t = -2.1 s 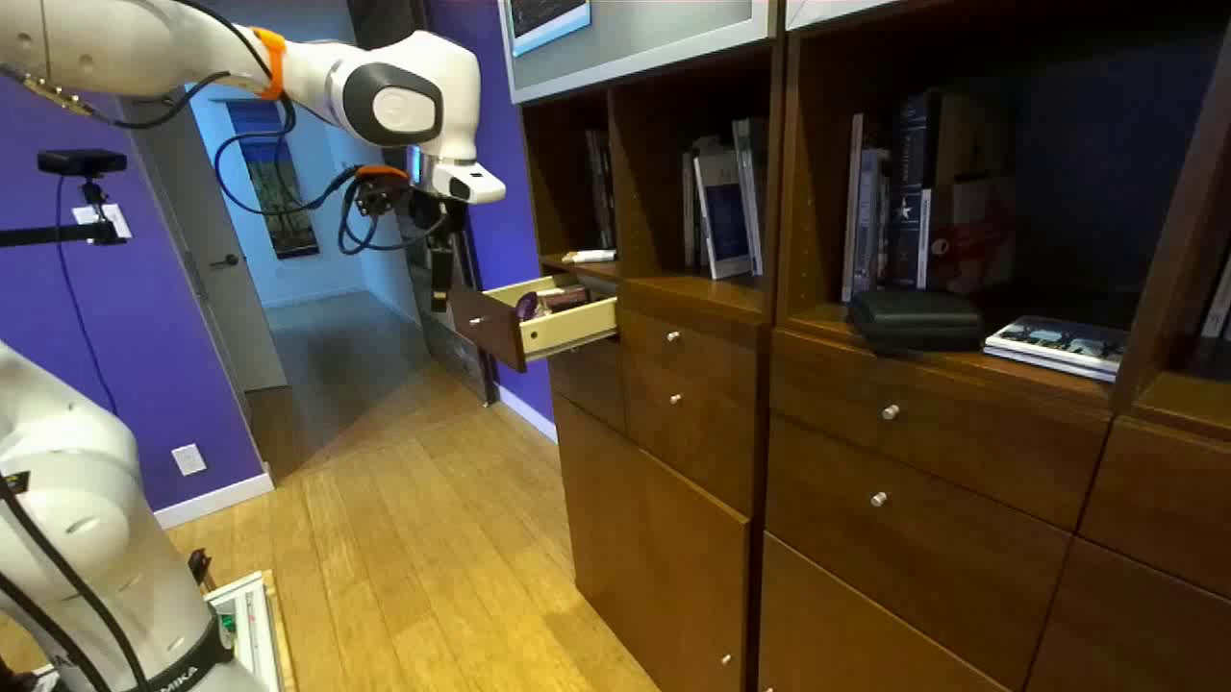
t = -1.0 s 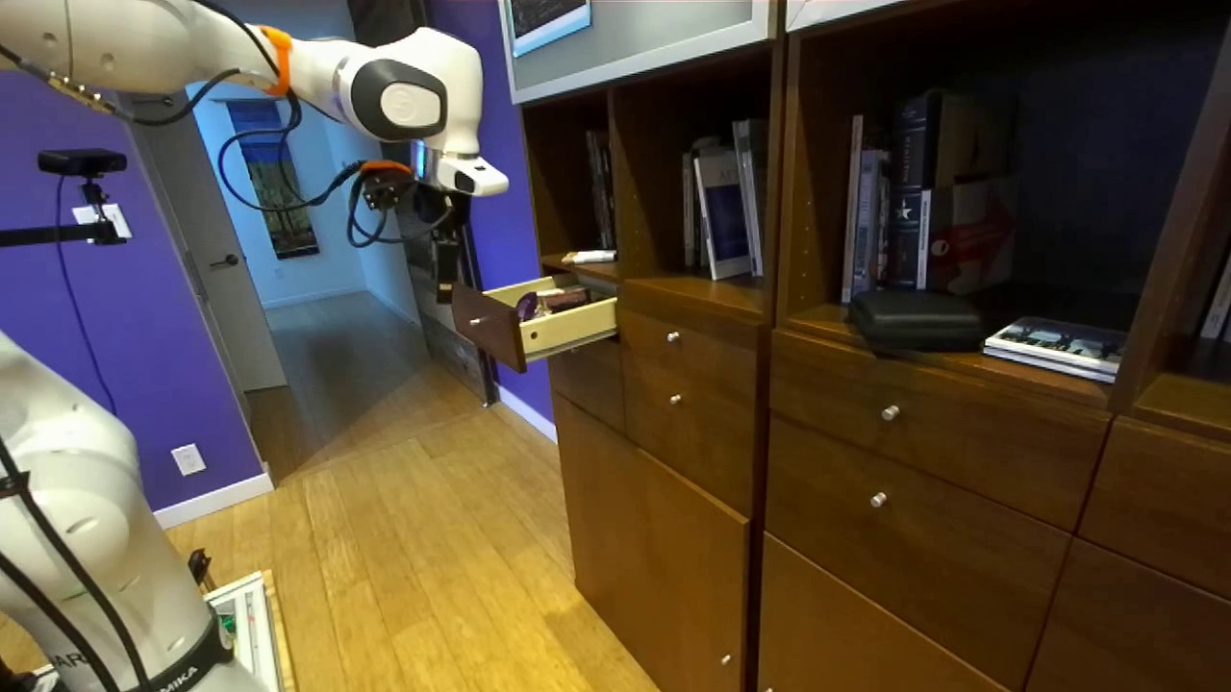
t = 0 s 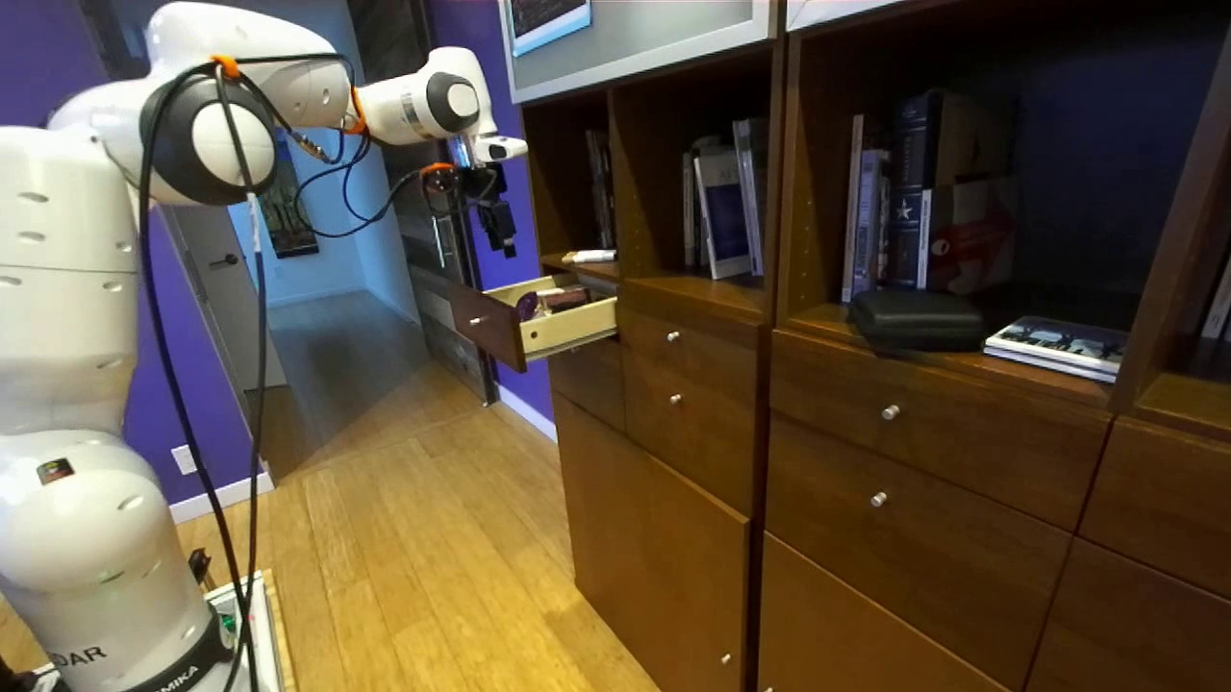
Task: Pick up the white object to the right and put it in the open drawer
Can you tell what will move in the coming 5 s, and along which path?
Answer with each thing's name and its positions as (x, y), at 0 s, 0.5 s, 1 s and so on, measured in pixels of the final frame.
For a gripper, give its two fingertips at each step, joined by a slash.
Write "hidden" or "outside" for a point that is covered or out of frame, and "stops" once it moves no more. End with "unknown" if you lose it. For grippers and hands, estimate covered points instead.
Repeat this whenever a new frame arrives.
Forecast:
gripper: (512, 257)/(500, 250) (531, 250)/(517, 247) (553, 249)/(539, 246) (575, 251)/(563, 248) (582, 253)/(572, 248) (586, 256)/(576, 252) (586, 258)/(577, 254) (587, 257)/(577, 254) stops

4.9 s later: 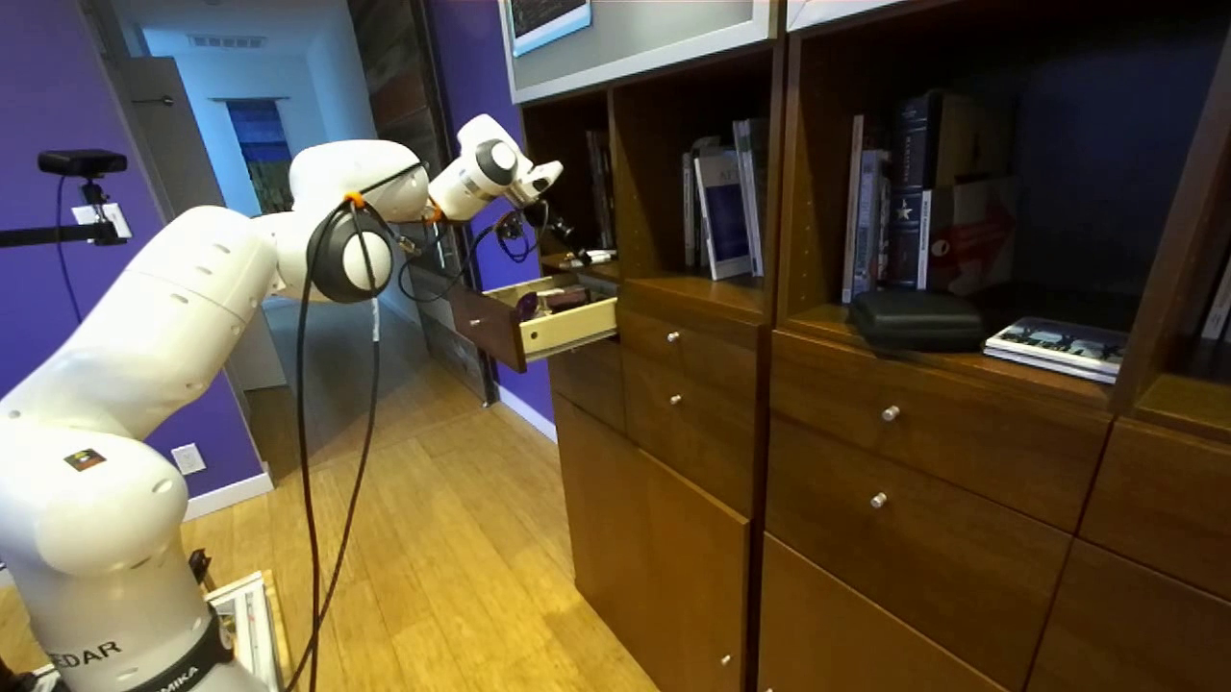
white marker: (587, 254) (572, 254) (555, 250) (558, 264) (577, 284) (587, 296) hidden hidden hidden hidden hidden
gripper: (590, 261)/(587, 260) (563, 252)/(561, 251) (546, 242)/(546, 241) (558, 265)/(560, 264) (580, 284)/(582, 282) (588, 296)/(589, 294) (588, 301)/(588, 298) (579, 291)/(576, 284) (543, 267)/(537, 260) (530, 243)/(523, 238) (520, 236)/(512, 230)

